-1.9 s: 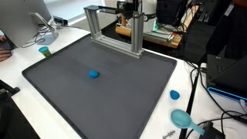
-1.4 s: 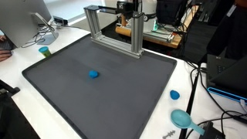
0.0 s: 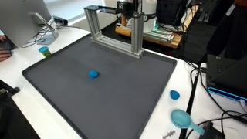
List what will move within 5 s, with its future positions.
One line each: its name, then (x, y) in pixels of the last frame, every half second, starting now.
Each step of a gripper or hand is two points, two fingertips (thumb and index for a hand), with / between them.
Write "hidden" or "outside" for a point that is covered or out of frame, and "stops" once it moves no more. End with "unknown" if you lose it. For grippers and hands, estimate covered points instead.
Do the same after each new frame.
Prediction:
gripper: outside outside outside/(127, 1) (116, 5)/(128, 6) (116, 5)/(128, 7) (116, 6)/(128, 7) (119, 7)/(129, 8) (120, 8)/(127, 9) stops

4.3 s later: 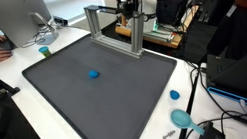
wooden dough roller: (124, 26) (124, 26) (122, 27) (108, 30) (103, 34) (94, 39) (93, 47) (93, 55) (93, 63) (91, 66) (90, 68)
gripper: (120, 8)/(127, 9) (120, 8)/(126, 9) (117, 7)/(124, 7) (103, 7)/(110, 9) (97, 11)/(104, 13) (89, 16)/(96, 19) (86, 26)/(93, 29) (87, 34)/(93, 37) (88, 45)/(93, 48) (85, 48)/(90, 51) (84, 50)/(89, 54)

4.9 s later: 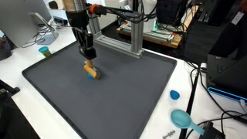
wooden dough roller: (90, 68) (89, 69) (89, 70) (89, 70) (90, 70) (90, 71) (90, 71) (89, 71) (88, 72) (87, 73) (84, 74)
human hand on the right: outside outside outside outside outside (234, 3)/(227, 7) (231, 6)/(224, 9) (231, 8)/(224, 11) (230, 4)/(222, 7) (231, 2)/(222, 5) outside
gripper: (84, 50)/(89, 54) (84, 51)/(88, 54) (83, 53)/(87, 56) (83, 52)/(88, 56) (83, 53)/(88, 56) (82, 53)/(87, 57) (82, 53)/(86, 57) (82, 54)/(85, 58) (81, 55)/(83, 59) (79, 55)/(82, 59) (78, 56)/(81, 61)

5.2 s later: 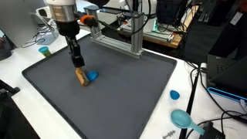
wooden dough roller: (81, 75) (72, 73) (75, 71) (84, 68) (87, 69) (89, 69) (90, 70) (90, 70) (91, 69) (91, 69) (91, 67)
gripper: (75, 57)/(78, 62) (64, 57)/(67, 61) (74, 43)/(80, 46) (79, 48)/(85, 50) (82, 49)/(88, 52) (84, 54)/(90, 57) (85, 53)/(91, 56) (85, 52)/(90, 56) (85, 52)/(89, 55) stops

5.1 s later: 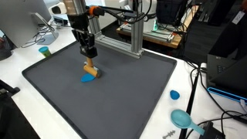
wooden dough roller: (91, 67) (91, 66) (92, 65) (97, 60) (95, 59) (92, 51) (96, 46) (91, 48) (86, 51) (86, 52) (88, 56)
gripper: (85, 50)/(91, 53) (86, 49)/(91, 52) (86, 49)/(92, 51) (89, 45)/(95, 47) (87, 44)/(92, 46) (86, 31)/(94, 32) (86, 28)/(95, 28) (83, 31)/(92, 31) (75, 31)/(85, 30) (77, 34)/(86, 31) (80, 37)/(87, 33)

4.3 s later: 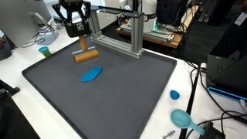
wooden dough roller: (85, 51) (87, 55) (89, 59) (91, 62) (91, 64) (90, 65) (90, 67) (91, 68) (92, 69) stops
gripper: (75, 32)/(84, 30) (80, 36)/(87, 32) (83, 42)/(90, 38) (81, 48)/(88, 44) (82, 50)/(88, 46) (80, 52)/(86, 47) (80, 56)/(86, 51) (81, 57)/(87, 52) stops

